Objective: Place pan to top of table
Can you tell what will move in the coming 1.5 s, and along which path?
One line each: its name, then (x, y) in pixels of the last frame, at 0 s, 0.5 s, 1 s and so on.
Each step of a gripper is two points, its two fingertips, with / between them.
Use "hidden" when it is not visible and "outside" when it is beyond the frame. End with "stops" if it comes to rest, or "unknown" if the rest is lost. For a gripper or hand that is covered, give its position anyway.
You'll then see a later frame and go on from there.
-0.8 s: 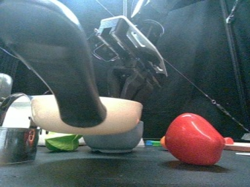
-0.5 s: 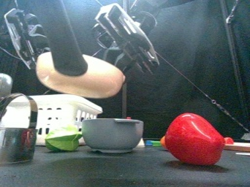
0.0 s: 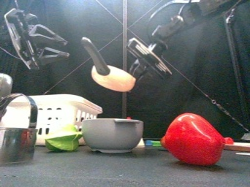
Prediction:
beige pan with black handle: (109, 72) (120, 105) (126, 125) (128, 134)
right gripper: (127, 82)/(130, 85) (136, 110)/(139, 112) (143, 128)/(146, 129) (145, 135)/(153, 137)

